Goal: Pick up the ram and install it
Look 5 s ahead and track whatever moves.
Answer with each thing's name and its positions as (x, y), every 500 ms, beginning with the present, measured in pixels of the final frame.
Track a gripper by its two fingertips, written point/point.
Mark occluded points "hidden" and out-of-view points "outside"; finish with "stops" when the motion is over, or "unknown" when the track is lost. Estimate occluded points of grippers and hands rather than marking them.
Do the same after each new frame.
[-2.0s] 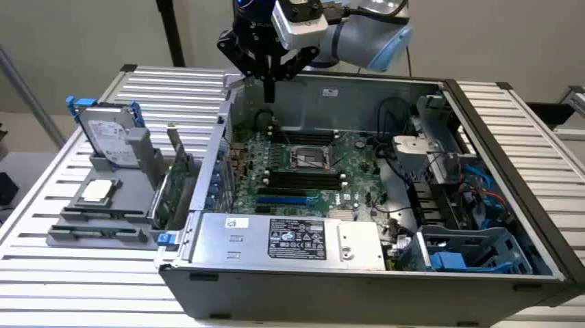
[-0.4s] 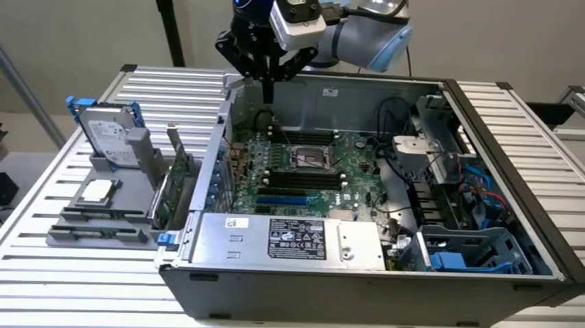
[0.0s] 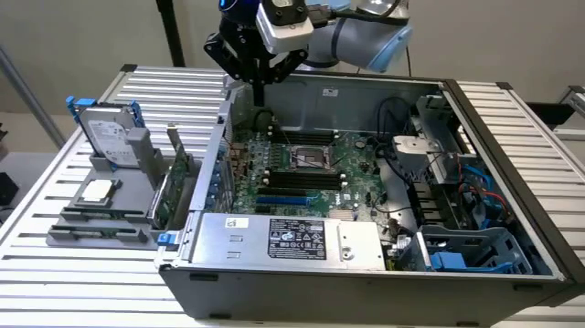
gripper: (259, 102)/(259, 102) (243, 104)/(243, 104) (226, 107)/(226, 107) (209, 109)/(209, 109) (192, 111)/(192, 111) (175, 114)/(175, 114) (156, 116)/(156, 116) (138, 119)/(138, 119) (120, 122)/(120, 122) (102, 126)/(102, 126) (85, 129)/(85, 129)

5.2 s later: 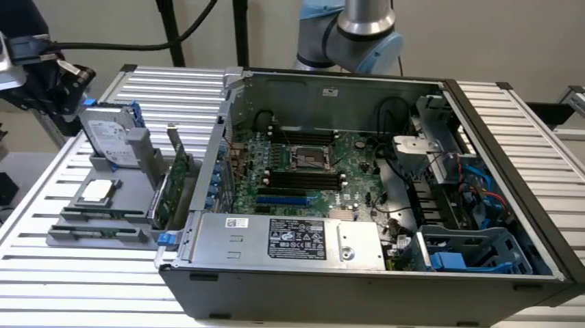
gripper: (78, 131)/(78, 131) (61, 135)/(61, 135) (55, 141)/(55, 141) (54, 148)/(54, 148) (54, 149)/(54, 149) (54, 149)/(54, 149) (55, 149)/(55, 149) (55, 150)/(55, 150) stops

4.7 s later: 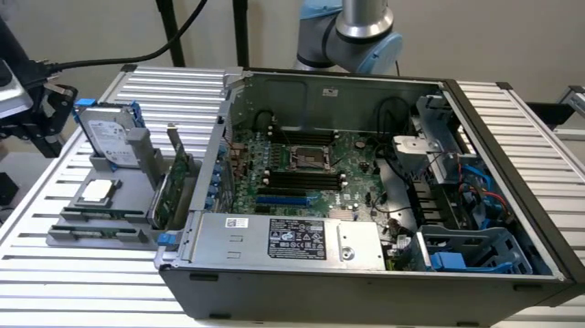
gripper: (56, 152)/(56, 152) (56, 154)/(56, 154) (56, 156)/(56, 156) (57, 158)/(57, 158) (58, 161)/(58, 161) (60, 165)/(60, 165) (61, 168)/(61, 168) (63, 171)/(63, 171) (64, 174)/(64, 174) (65, 177)/(65, 177) (67, 180)/(67, 180)

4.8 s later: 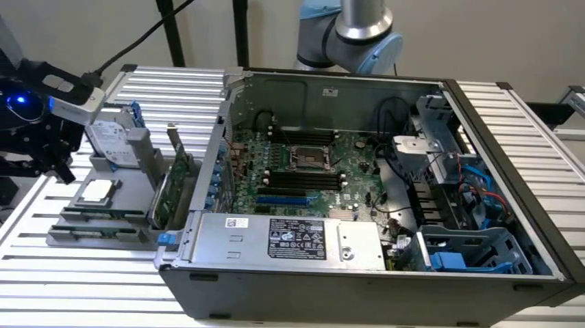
gripper: (66, 179)/(66, 179) (68, 182)/(68, 182) (69, 185)/(69, 185) (70, 188)/(70, 188) (72, 190)/(72, 190) (74, 193)/(74, 193) (76, 196)/(75, 198) (87, 175)/(57, 221) (91, 182)/(64, 229) (96, 187)/(69, 235) (98, 192)/(73, 239)

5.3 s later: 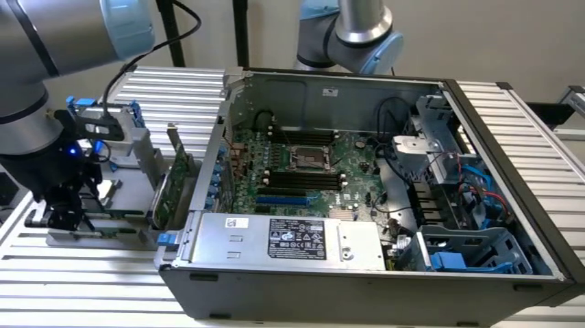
gripper: (99, 194)/(75, 241) (101, 197)/(78, 244) (103, 201)/(81, 248) (105, 204)/(84, 250) (107, 205)/(87, 251) (107, 205)/(87, 250) (100, 231)/(100, 231) stops

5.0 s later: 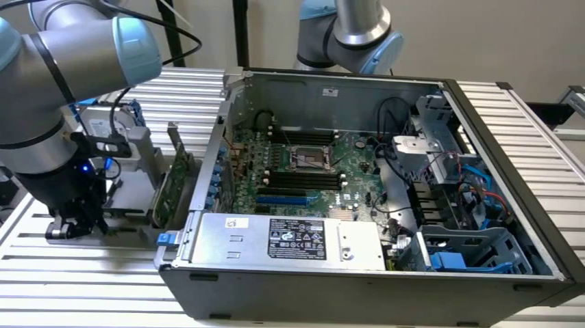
green RAM stick: (97, 231) (96, 233) (95, 233) (95, 233) (94, 231) (93, 229) (92, 227) (91, 225) (87, 218) (82, 209) (77, 200)
gripper: (98, 232)/(98, 232) (97, 234)/(97, 234) (97, 234)/(97, 234) (96, 234)/(96, 234) (97, 234)/(97, 234) (97, 234)/(97, 234) (95, 232)/(95, 232) (92, 228)/(92, 228) (87, 221)/(87, 221) (81, 212)/(81, 212) (79, 203)/(79, 203)

